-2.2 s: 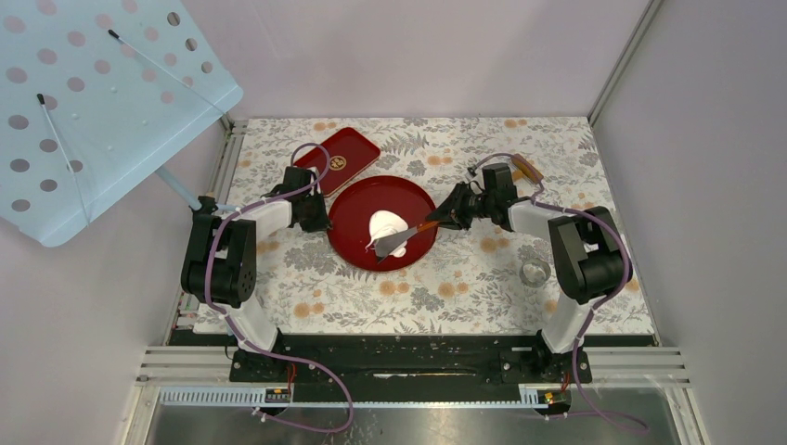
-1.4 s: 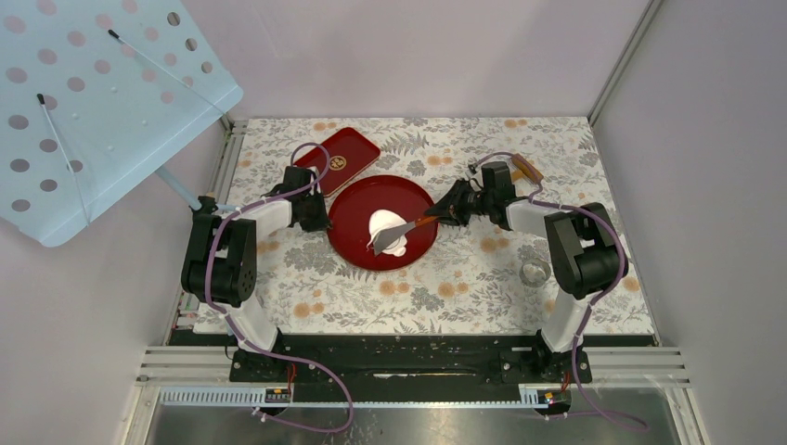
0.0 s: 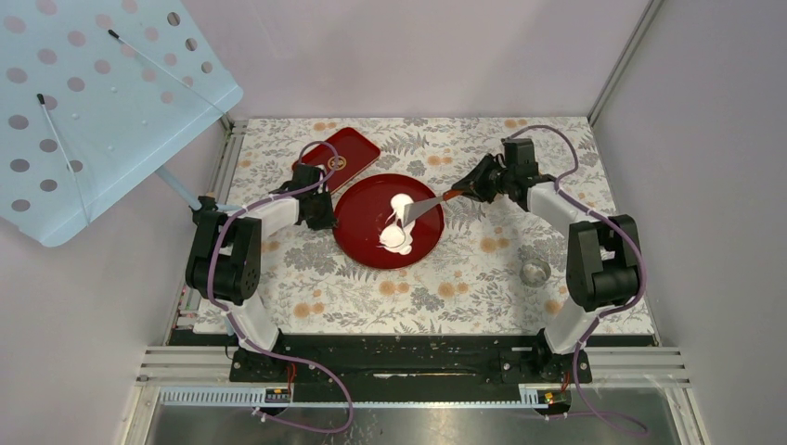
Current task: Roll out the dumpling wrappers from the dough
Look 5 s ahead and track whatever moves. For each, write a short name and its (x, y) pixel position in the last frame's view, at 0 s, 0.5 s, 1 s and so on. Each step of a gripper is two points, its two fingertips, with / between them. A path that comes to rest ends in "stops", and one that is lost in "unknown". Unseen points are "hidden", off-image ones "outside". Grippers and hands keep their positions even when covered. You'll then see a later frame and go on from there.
metal scraper with wooden handle: (434, 202) (449, 195) (432, 189) (419, 186) (413, 191) (414, 191) (424, 201) (435, 210) (442, 215) (442, 210) (438, 203)
white dough scraps: (401, 220) (409, 222) (408, 222) (407, 222) (408, 224) (409, 224) (412, 225) (415, 226) stops
robot's right gripper: (455, 187)/(457, 190) (462, 180)/(465, 181) (449, 170)/(453, 169) (419, 170)/(423, 169) (416, 175)/(419, 175) (417, 177)/(420, 176) (432, 190)/(435, 189) (440, 201)/(443, 200) (446, 203)/(449, 202) (444, 208)/(447, 206) (442, 195)/(446, 192)

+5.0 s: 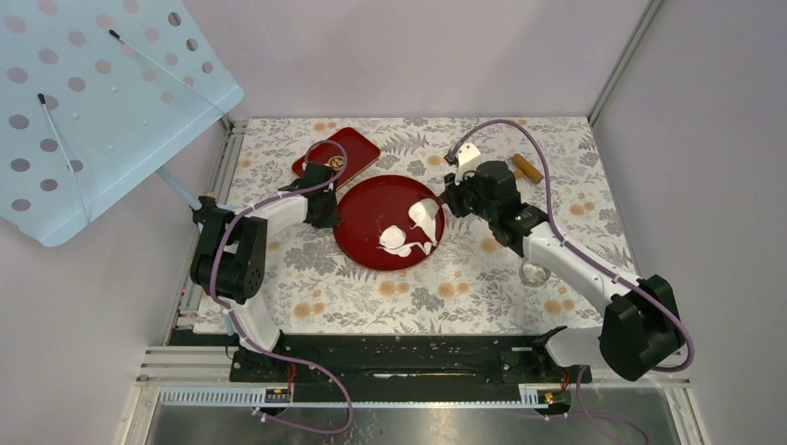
metal scraper with wooden handle: (438, 203) (407, 217) (391, 223) (384, 221) (382, 219) (382, 219) (384, 221) (387, 223) (390, 225) (398, 222) (415, 217)
robot's right gripper: (442, 194)/(446, 192) (412, 204)/(415, 201) (387, 216)/(390, 213) (386, 214)/(389, 211) (384, 208)/(386, 205) (385, 209)/(387, 206) (389, 213)/(391, 210) (390, 216)/(392, 212) (394, 218)/(396, 214) (399, 218)/(401, 214) (406, 222)/(407, 218)

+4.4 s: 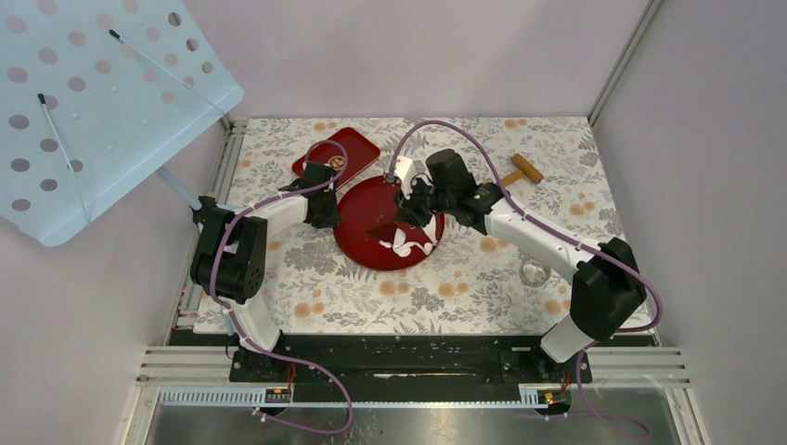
metal scraper with wooden handle: (393, 224) (411, 219) (428, 214) (434, 215) (415, 218) (416, 221) (424, 213) (432, 201) (419, 199) (432, 199) (435, 210)
robot's right gripper: (397, 216)/(399, 213) (404, 221)/(405, 218) (426, 214)/(428, 211) (438, 206)/(440, 203) (421, 207)/(423, 204) (420, 214)/(423, 211) (429, 204)/(431, 201) (437, 196)/(440, 193) (422, 189)/(426, 187) (439, 188)/(443, 188) (442, 202)/(445, 203)

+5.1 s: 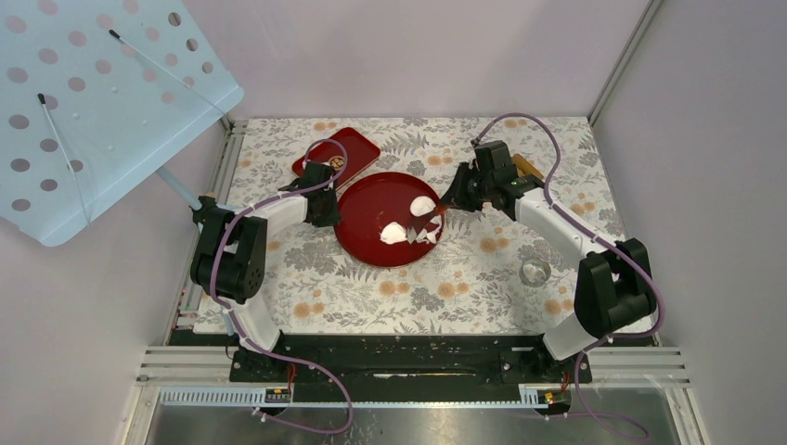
metal scraper with wooden handle: (435, 213) (433, 215) (439, 207) (440, 196) (432, 192) (429, 206) (427, 206) (423, 206) (421, 203) (432, 207) (427, 212)
robot's right gripper: (441, 202)/(445, 204) (443, 199)/(446, 200) (451, 192)/(455, 192) (445, 177)/(449, 178) (437, 186)/(440, 186) (438, 190)/(441, 190) (437, 190)/(440, 190) (433, 190)/(435, 191) (433, 185)/(435, 186) (442, 192)/(445, 193) (438, 195)/(440, 195)

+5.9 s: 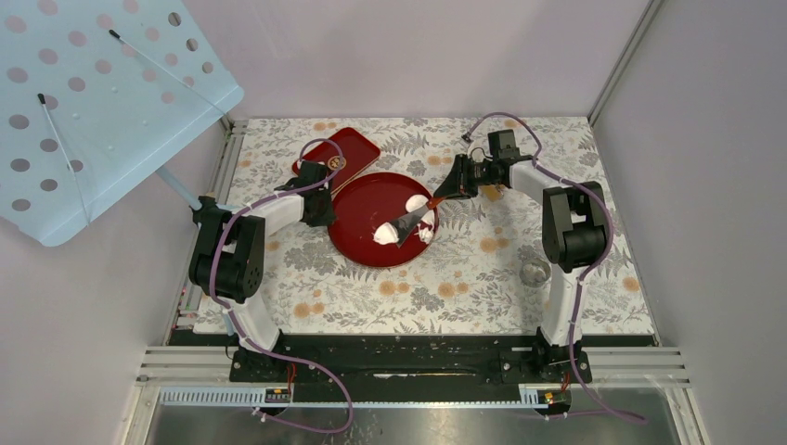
round red plate: (382, 220) (383, 220) (384, 219) (385, 219) (390, 224) (395, 231) (403, 239) (421, 258) stops
rectangular red tray: (337, 162) (337, 162) (337, 162) (337, 162) (342, 165) (347, 167) (355, 171) (372, 179) stops
metal scraper with wooden handle: (422, 213) (418, 193) (414, 169) (410, 146) (413, 136) (417, 128) (421, 122) (422, 130) (400, 149) (393, 162) (398, 166)
round dough wrapper: (386, 234) (383, 212) (379, 187) (376, 163) (379, 149) (384, 138) (389, 129) (390, 140) (373, 159) (367, 180) (369, 182)
white dough scraps: (422, 216) (422, 216) (423, 216) (424, 215) (429, 220) (435, 226) (443, 234) (460, 251) stops
robot's left gripper: (330, 223)/(330, 222) (330, 223)/(330, 222) (331, 223)/(331, 222) (329, 222)/(340, 220) (317, 174)/(348, 173) (340, 179)/(358, 178) (376, 190)/(385, 191) (383, 198)/(404, 202) (354, 166)/(381, 168) (343, 171)/(371, 172) (343, 175)/(370, 176)
robot's right gripper: (433, 197)/(435, 198) (434, 197)/(435, 198) (429, 193)/(431, 195) (429, 144)/(430, 146) (417, 114)/(419, 115) (425, 113)/(426, 115) (441, 111)/(442, 113) (440, 120)/(442, 122) (412, 137)/(413, 139) (412, 148)/(414, 150) (416, 150)/(418, 151)

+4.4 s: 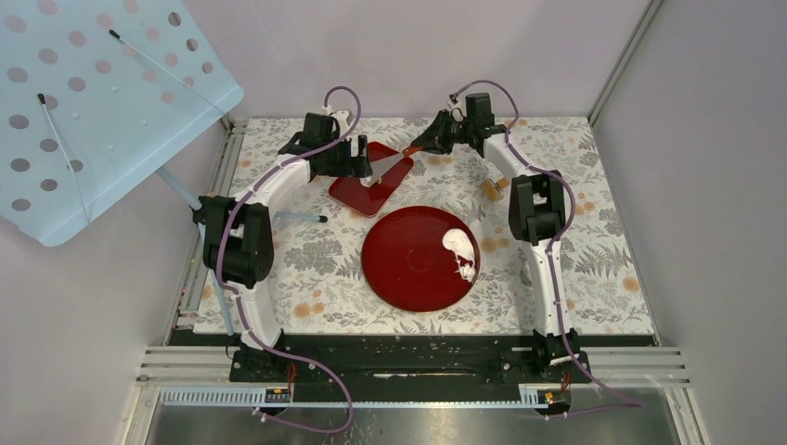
metal scraper with wooden handle: (392, 161) (397, 165) (403, 160) (403, 156) (399, 155) (395, 154) (403, 157) (405, 128) (461, 175) (476, 200) (476, 204)
robot's left gripper: (343, 171)/(371, 172) (343, 175)/(370, 176) (340, 188)/(368, 186) (340, 195)/(355, 194) (341, 196)/(358, 195) (343, 196)/(360, 195) (344, 196)/(360, 195) (341, 194)/(366, 193) (323, 152)/(355, 156) (294, 217)/(326, 226) (275, 218)/(310, 228)
robot's right gripper: (412, 145)/(413, 147) (415, 150)/(417, 152) (419, 144)/(421, 145) (420, 140)/(422, 142) (417, 120)/(419, 122) (412, 136)/(414, 138) (421, 143)/(423, 145) (423, 117)/(424, 120) (502, 158)/(503, 161) (504, 190)/(528, 205) (535, 209)/(572, 209)

